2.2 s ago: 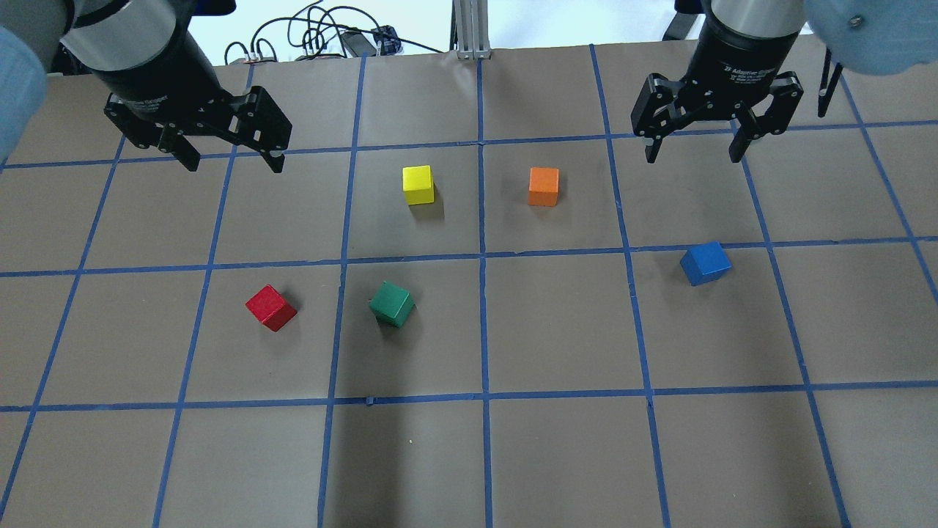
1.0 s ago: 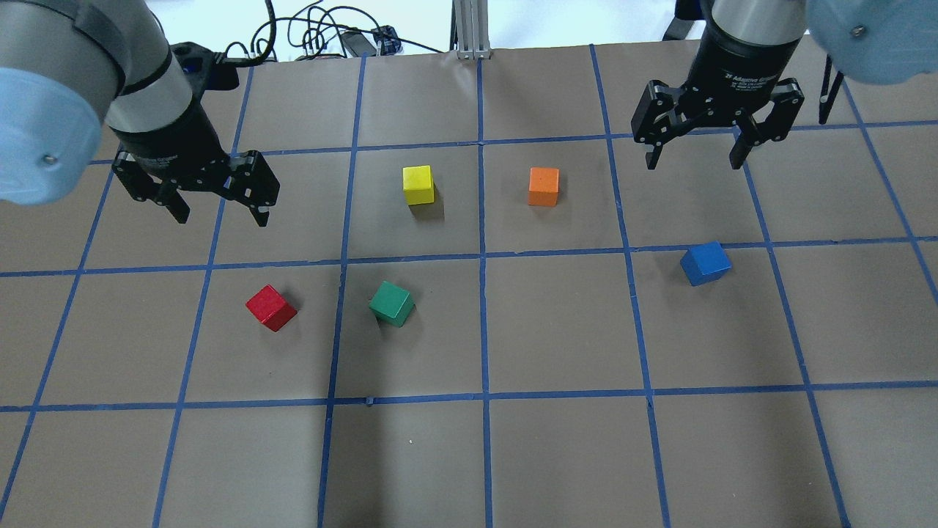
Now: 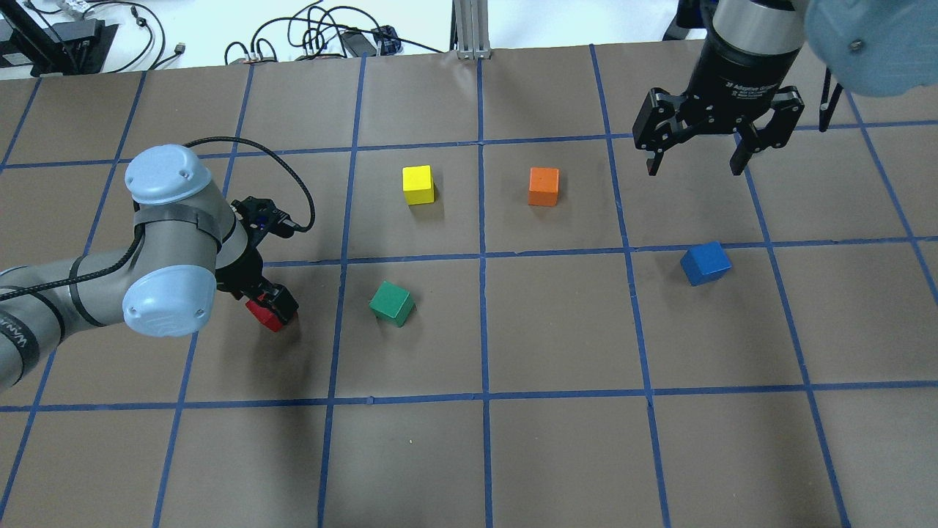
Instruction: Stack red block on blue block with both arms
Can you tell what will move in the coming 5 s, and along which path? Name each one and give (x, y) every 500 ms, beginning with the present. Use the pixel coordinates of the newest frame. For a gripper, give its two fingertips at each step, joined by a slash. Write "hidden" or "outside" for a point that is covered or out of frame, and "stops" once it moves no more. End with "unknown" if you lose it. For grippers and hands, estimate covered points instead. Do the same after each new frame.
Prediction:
red block: (271, 308) (271, 302) (272, 259) (334, 229) (449, 228) (475, 247) (477, 243) stops
robot's left gripper: (246, 299)/(288, 321) (256, 293)/(288, 310) (263, 245)/(290, 256) (360, 193)/(390, 196) (436, 225)/(467, 226) (460, 242)/(490, 242) (439, 207)/(484, 206) (370, 165)/(427, 167) (258, 157)/(322, 166) (228, 145)/(299, 155) (225, 147)/(298, 157)
robot's right gripper: (654, 170)/(730, 169) (655, 171)/(731, 170) (656, 171)/(733, 171) (655, 171)/(732, 171) (656, 172)/(733, 171) (657, 172)/(734, 172) (657, 172)/(734, 172) (657, 168)/(734, 169) (639, 146)/(709, 147) (582, 137)/(644, 137) (521, 154)/(577, 157)

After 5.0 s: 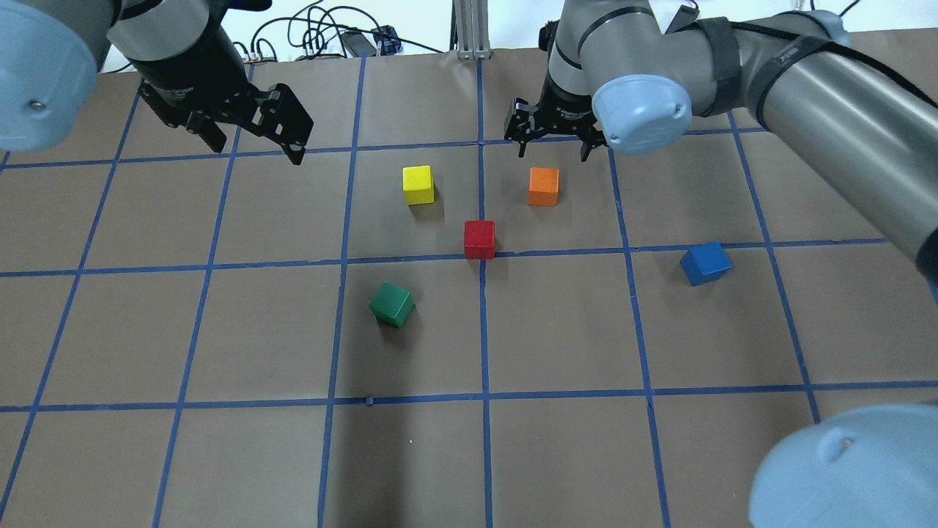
red block: (479, 239) (479, 239) (479, 239) (479, 239) (479, 239) (480, 233) (498, 211) (564, 209) (651, 219) (722, 230) (721, 237)
robot's right gripper: (526, 150)/(583, 154) (468, 185)/(522, 186) (465, 215)/(516, 216) (464, 231)/(514, 233) (459, 233)/(506, 235) (467, 228)/(496, 230) (494, 195)/(526, 199) (592, 184)/(626, 189) (667, 206)/(703, 204) (703, 226)/(735, 219) (703, 233)/(734, 225)

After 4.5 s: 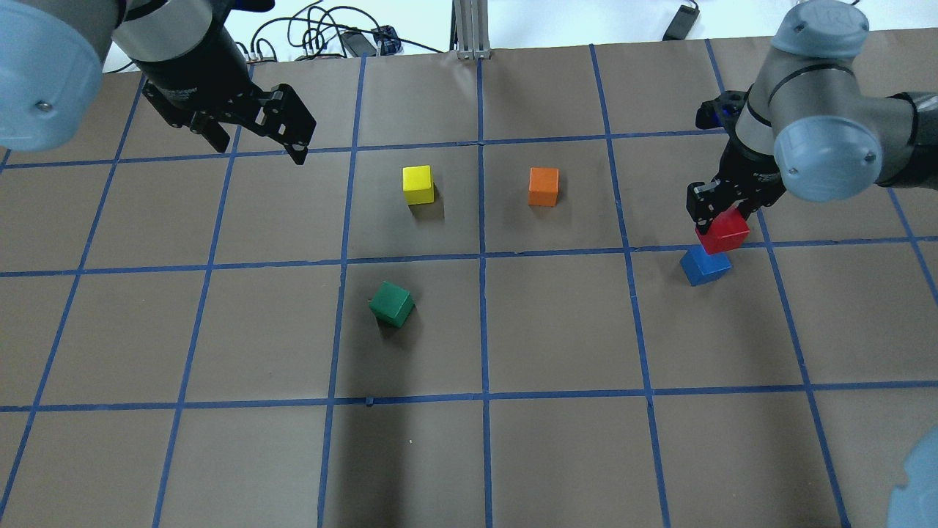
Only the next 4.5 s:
robot's right gripper: (703, 227)/(736, 220) (703, 233)/(734, 225) (701, 240)/(732, 232) (701, 244)/(732, 236) (699, 244)/(734, 235) (698, 234)/(744, 223) (708, 196)/(770, 186) (685, 160)/(757, 149) (650, 166)/(725, 157) (633, 172)/(707, 161)

